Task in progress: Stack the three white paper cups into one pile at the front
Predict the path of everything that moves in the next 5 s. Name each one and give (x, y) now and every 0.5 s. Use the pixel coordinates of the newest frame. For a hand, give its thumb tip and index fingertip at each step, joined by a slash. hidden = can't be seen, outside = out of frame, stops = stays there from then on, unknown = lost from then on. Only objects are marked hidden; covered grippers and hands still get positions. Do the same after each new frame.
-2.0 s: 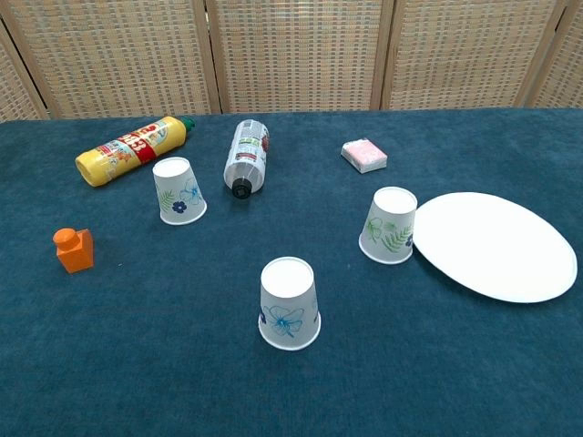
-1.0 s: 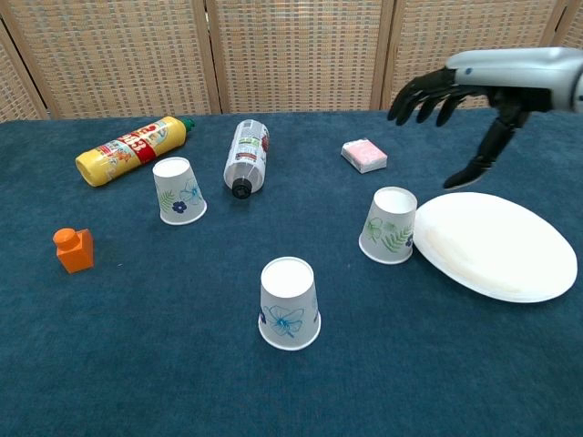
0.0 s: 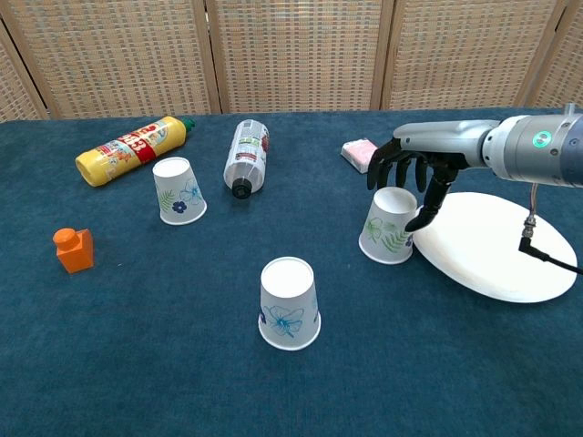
white paper cup with green leaf print: (389, 226) (380, 220) (343, 204) (309, 235) (291, 241) (275, 267) (272, 274) (272, 274) (272, 274) (290, 295) (290, 295)
right robot hand: (406, 229)/(370, 188) (393, 223)/(373, 188) (366, 203)/(335, 160) (331, 238)/(294, 194) (307, 243)/(274, 201) (321, 258)/(250, 188) (336, 257)/(257, 192) (312, 256)/(258, 244) (286, 246)/(240, 243) (332, 257)/(304, 265) (415, 235)/(312, 127)

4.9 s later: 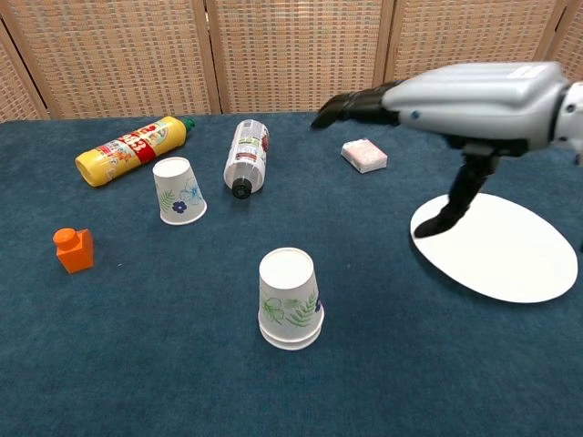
white paper cup with blue flower print: (179, 191) (179, 191) (179, 191) (179, 191) (179, 191) (177, 179) (192, 154) (226, 191) (273, 234) (287, 280) (289, 291)
left robot hand: outside (29, 162)/(85, 48) (160, 176)/(206, 109) (158, 181)/(196, 132) (168, 191)/(191, 157) (169, 184)/(184, 153) (173, 159)/(198, 120) (201, 199)/(242, 154) (250, 244)/(292, 201) (257, 271)/(358, 189) (121, 205)/(186, 89)

